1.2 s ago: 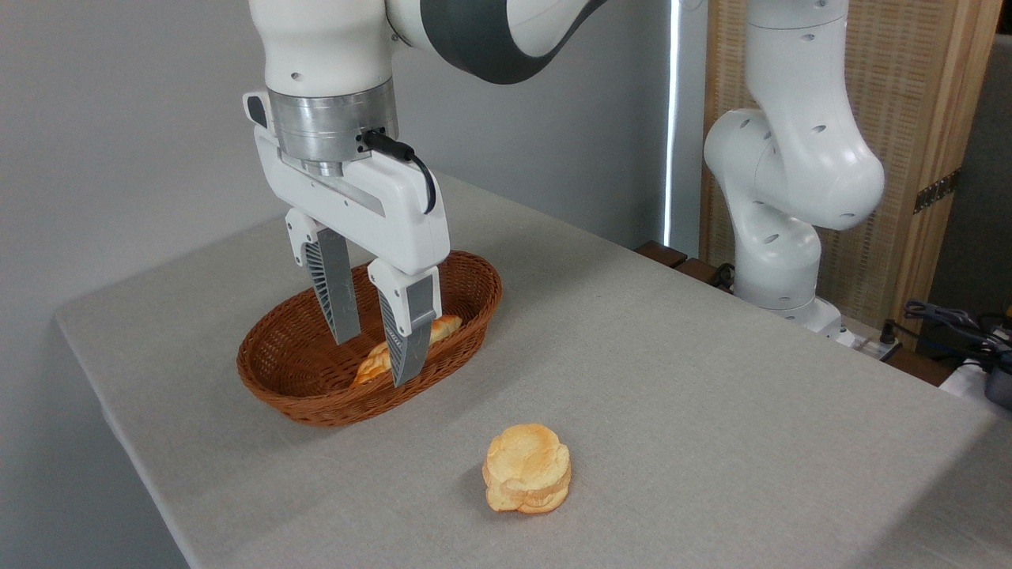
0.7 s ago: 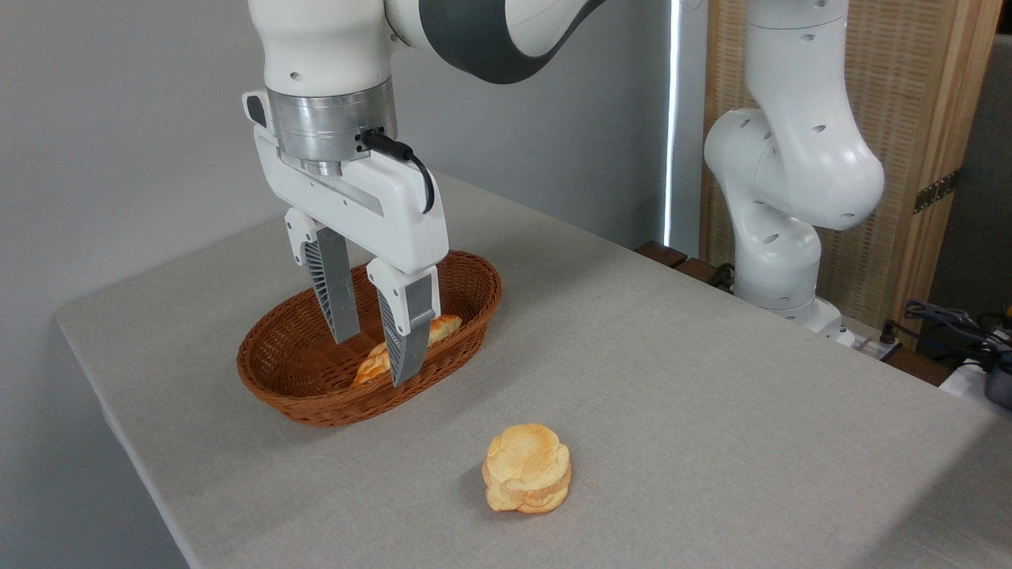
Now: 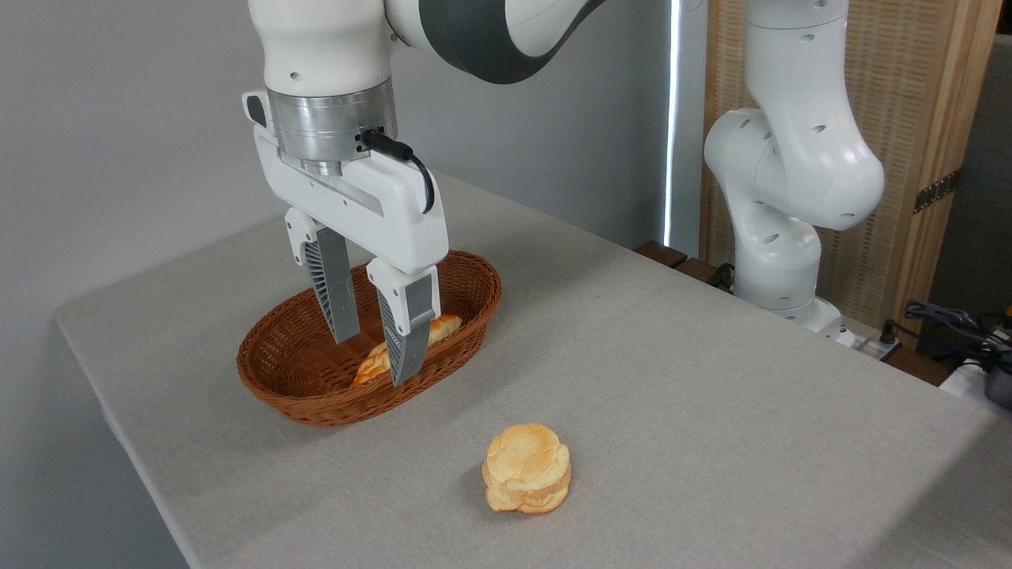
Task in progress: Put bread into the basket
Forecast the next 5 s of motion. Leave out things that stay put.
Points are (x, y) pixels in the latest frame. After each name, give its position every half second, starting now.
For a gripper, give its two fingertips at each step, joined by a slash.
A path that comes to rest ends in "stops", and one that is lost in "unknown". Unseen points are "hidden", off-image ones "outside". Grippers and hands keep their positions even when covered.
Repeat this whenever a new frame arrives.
round bread bun: (527, 468) (527, 468) (527, 468) (527, 468) (527, 468) (503, 452) (474, 433) (444, 414) (403, 377) (362, 340) (337, 318)
robot gripper: (346, 340)/(405, 382) (351, 338)/(408, 381) (443, 376)/(496, 425) (500, 409)/(544, 457) (523, 440)/(558, 483) (502, 428)/(533, 469) (469, 406)/(498, 445) (436, 384)/(463, 420) (401, 332)/(430, 368) (366, 281)/(396, 316) (345, 250)/(376, 284)

